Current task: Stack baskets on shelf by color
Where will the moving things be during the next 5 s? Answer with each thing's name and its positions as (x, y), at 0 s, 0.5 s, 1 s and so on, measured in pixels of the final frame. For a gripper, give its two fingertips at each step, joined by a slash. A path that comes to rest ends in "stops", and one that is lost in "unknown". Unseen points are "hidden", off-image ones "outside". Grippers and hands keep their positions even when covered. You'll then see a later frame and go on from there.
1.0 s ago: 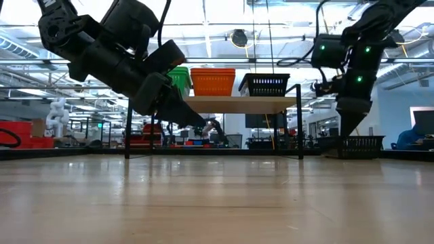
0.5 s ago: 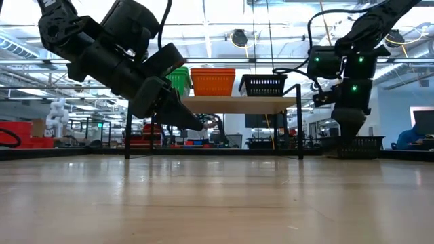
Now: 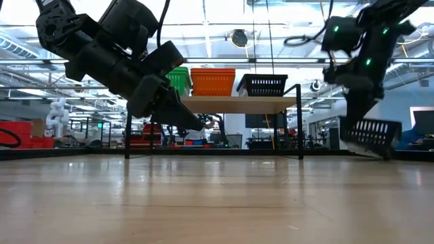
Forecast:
black plastic basket: (370, 138) (321, 69) (299, 70) (277, 71) (264, 73) (264, 75) (264, 77) (264, 82) stops
left gripper: (202, 129)/(200, 127) (203, 128)/(201, 126) (202, 130)/(200, 128) (201, 131)/(199, 129) (192, 123)/(190, 121) (173, 100)/(171, 98) (132, 60)/(130, 58) (112, 45)/(110, 44) (107, 55)/(105, 53) (108, 64)/(106, 62) (108, 66)/(106, 64)
right gripper: (349, 131)/(347, 130) (312, 54)/(311, 53) (291, 57)/(290, 56) (271, 60)/(269, 59) (258, 51)/(257, 50) (256, 25)/(259, 25) (276, 24)/(281, 25) (321, 20)/(326, 23) (346, 14)/(350, 18) (345, 31)/(349, 34) (346, 28)/(350, 31)

